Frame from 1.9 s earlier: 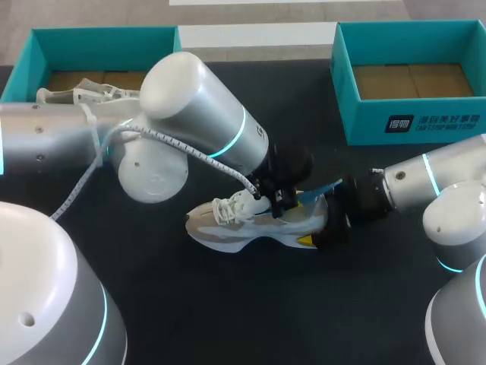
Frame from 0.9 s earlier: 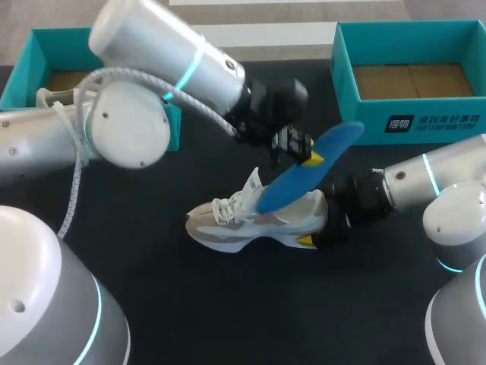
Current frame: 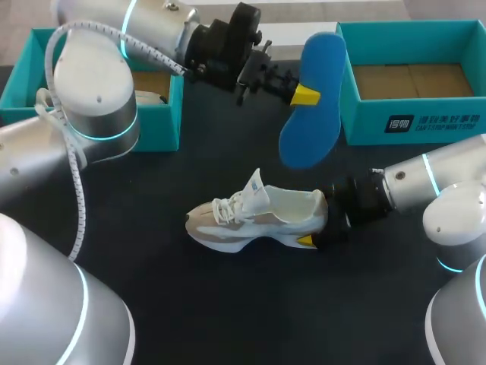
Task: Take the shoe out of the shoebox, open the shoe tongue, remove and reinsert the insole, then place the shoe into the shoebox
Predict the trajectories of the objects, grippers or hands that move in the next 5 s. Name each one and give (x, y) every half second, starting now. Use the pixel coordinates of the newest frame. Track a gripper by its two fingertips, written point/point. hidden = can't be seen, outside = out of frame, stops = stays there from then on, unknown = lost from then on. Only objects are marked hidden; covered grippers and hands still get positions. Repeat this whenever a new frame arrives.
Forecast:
blue and black insole: (315, 103) (313, 95) (319, 87) (327, 112) (325, 128) (324, 152) (323, 157) stops
robot's left gripper: (319, 99)/(318, 101) (318, 88)/(317, 90) (324, 67)/(324, 67) (334, 86)/(334, 85) (335, 100)/(336, 99) (333, 126)/(333, 125) (331, 129)/(331, 128) stops
robot's right gripper: (298, 243)/(294, 213) (298, 243)/(294, 213) (298, 243)/(294, 213) (298, 243)/(294, 213) (298, 243)/(294, 213) (298, 243)/(294, 213) (298, 243)/(294, 213) (298, 243)/(294, 213) (298, 243)/(294, 213) (298, 245)/(294, 212) (302, 237)/(300, 204)

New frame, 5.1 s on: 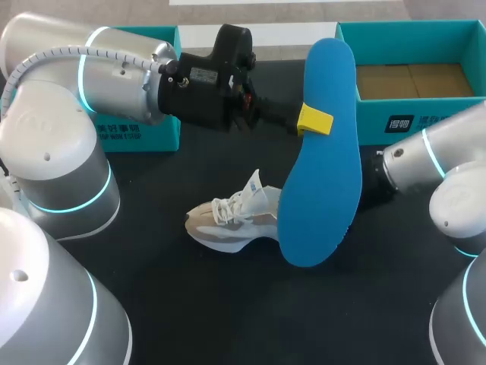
beige and white sneaker: (257, 217) (257, 217) (257, 217) (257, 217) (257, 217) (257, 217) (257, 217) (257, 217) (257, 212) (262, 212) (262, 206)
robot's right gripper: (303, 236)/(300, 203) (306, 229)/(307, 196) (305, 225)/(310, 192) (304, 222)/(308, 188) (301, 219)/(305, 186) (295, 214)/(301, 181) (283, 218)/(287, 191) (279, 215)/(281, 204) (280, 208)/(280, 207) (288, 212)/(289, 211) (286, 206)/(287, 205)

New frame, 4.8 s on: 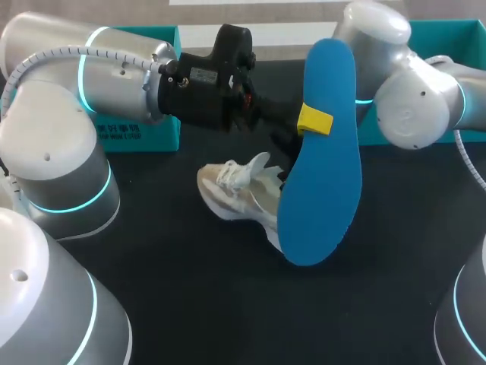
beige and white sneaker: (261, 206) (263, 205) (267, 208) (262, 213) (258, 218) stops
robot's right gripper: (285, 205)/(286, 204) (284, 213)/(285, 213) (280, 224)/(281, 224) (275, 229)/(276, 229) (272, 234)/(276, 234) (255, 221)/(285, 226) (268, 205)/(298, 213) (268, 182)/(292, 195) (290, 157)/(301, 179) (306, 145)/(310, 172) (306, 148)/(310, 174)

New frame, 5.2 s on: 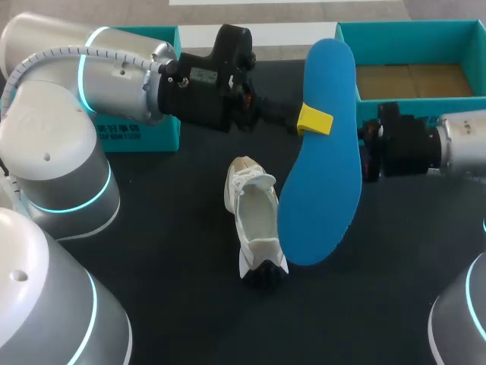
blue and black insole: (323, 157) (309, 162) (296, 150) (285, 149) (276, 160) (259, 169) (260, 169) (255, 173) (251, 181) (269, 181) (285, 183)
robot's left gripper: (330, 129)/(331, 128) (315, 154)/(315, 155) (295, 155)/(295, 157) (286, 150)/(286, 153) (274, 163)/(273, 166) (258, 172)/(257, 174) (259, 177)/(259, 178) (250, 178)/(249, 179) (246, 192)/(246, 194) (268, 194)/(268, 195) (287, 196)/(286, 198)
robot's right gripper: (306, 148)/(310, 174) (306, 148)/(310, 174) (306, 148)/(310, 174) (306, 147)/(310, 174) (306, 148)/(310, 174) (306, 148)/(310, 174) (306, 148)/(310, 174) (306, 148)/(310, 174) (306, 148)/(310, 174) (301, 145)/(304, 172) (293, 154)/(294, 172)

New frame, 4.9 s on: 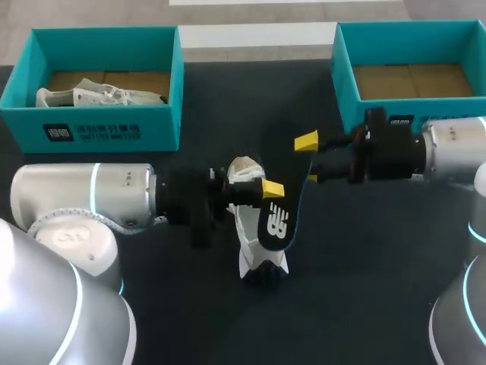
blue and black insole: (284, 182) (290, 184) (291, 185) (292, 187) (294, 191) (295, 195) (292, 198) (289, 199) (287, 197) (288, 195) (290, 193)
robot's left gripper: (283, 195)/(283, 197) (294, 199)/(293, 201) (291, 200)/(291, 202) (288, 194)/(285, 207) (276, 173)/(262, 203) (286, 168)/(256, 195) (293, 157)/(256, 183) (293, 152)/(248, 172) (298, 157)/(248, 168) (302, 154)/(251, 158) (308, 150)/(258, 157)
robot's right gripper: (294, 151)/(296, 173) (289, 161)/(289, 169) (290, 164)/(290, 165) (289, 164)/(290, 166) (293, 169)/(293, 170) (291, 173)/(291, 174) (288, 175)/(288, 176) (285, 177)/(285, 178) (283, 176)/(283, 177) (284, 173)/(284, 174) (286, 173)/(286, 174)

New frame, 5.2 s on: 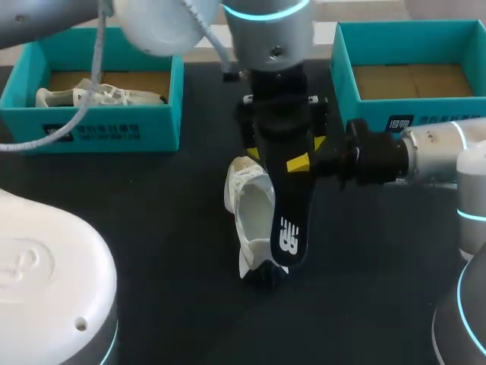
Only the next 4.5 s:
blue and black insole: (291, 193) (294, 194) (296, 194) (298, 194) (301, 196) (296, 198) (287, 204) (276, 206) (273, 208) (271, 208)
robot's left gripper: (311, 148)/(261, 157) (296, 146)/(247, 161) (272, 138)/(231, 164) (265, 138)/(232, 165) (254, 143)/(231, 174) (250, 152)/(239, 185) (254, 166)/(252, 187) (264, 164)/(263, 177) (270, 164)/(269, 173) (273, 169)/(273, 172)
robot's right gripper: (287, 172)/(287, 173) (291, 171)/(291, 172) (294, 170)/(294, 172) (296, 169)/(296, 170) (299, 171)/(299, 172) (294, 174)/(294, 175) (284, 178)/(284, 180) (274, 181)/(273, 182) (270, 182)/(270, 184) (268, 184)/(268, 185)

